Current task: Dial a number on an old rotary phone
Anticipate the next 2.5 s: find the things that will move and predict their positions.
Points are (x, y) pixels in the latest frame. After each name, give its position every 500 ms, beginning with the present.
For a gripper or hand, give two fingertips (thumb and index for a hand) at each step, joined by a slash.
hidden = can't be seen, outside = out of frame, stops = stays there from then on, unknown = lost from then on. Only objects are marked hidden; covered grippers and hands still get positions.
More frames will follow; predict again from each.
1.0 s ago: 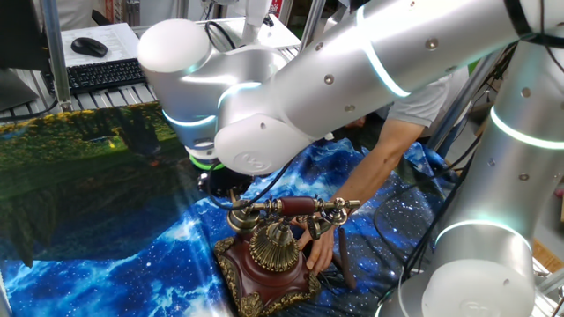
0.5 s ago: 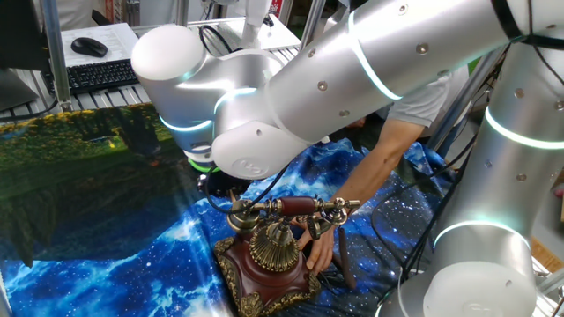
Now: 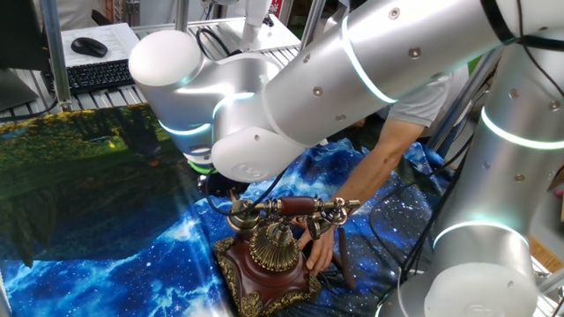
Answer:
thin wooden stick: (234, 203) (229, 205) (228, 200) (228, 192) (231, 187) (238, 186)
hand on the left: (298, 247)/(309, 268) (298, 247)/(309, 268) (297, 245)/(307, 264) (296, 242)/(305, 259) (298, 224)/(299, 237) (293, 200)/(288, 200)
gripper: (233, 197)/(235, 197) (227, 199)/(230, 199) (226, 198)/(228, 198) (226, 193)/(228, 192) (228, 188)/(231, 188) (232, 185)/(235, 185)

